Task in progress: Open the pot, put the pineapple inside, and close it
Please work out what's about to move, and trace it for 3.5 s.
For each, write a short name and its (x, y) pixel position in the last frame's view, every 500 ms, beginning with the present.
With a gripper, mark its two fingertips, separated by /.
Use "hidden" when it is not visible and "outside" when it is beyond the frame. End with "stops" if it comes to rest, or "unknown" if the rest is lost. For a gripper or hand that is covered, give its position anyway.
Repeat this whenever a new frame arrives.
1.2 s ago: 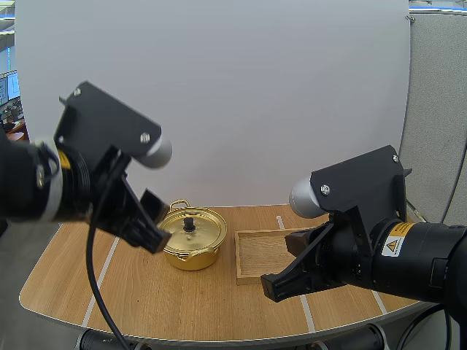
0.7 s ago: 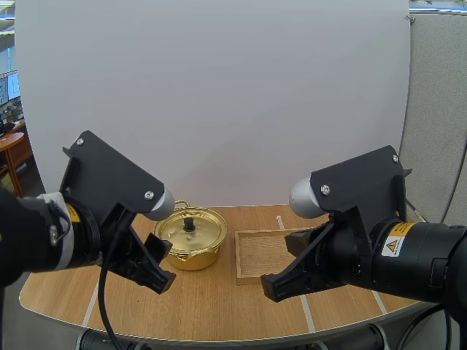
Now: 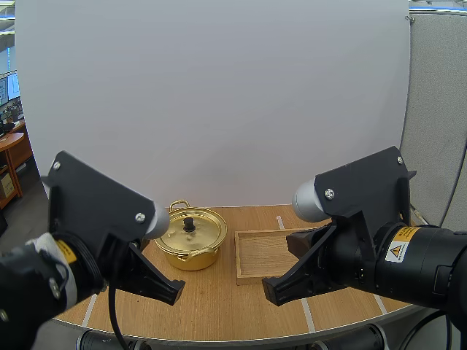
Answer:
left gripper: (177, 293)/(142, 241) (159, 238)/(113, 202) (165, 249)/(120, 209) (170, 260)/(128, 217) (174, 271)/(130, 233) (176, 282)/(132, 247) stops
right gripper: (270, 291)/(293, 244) (277, 251)/(305, 204) (274, 271)/(301, 230) (271, 292)/(296, 257) (271, 300)/(296, 265) stops

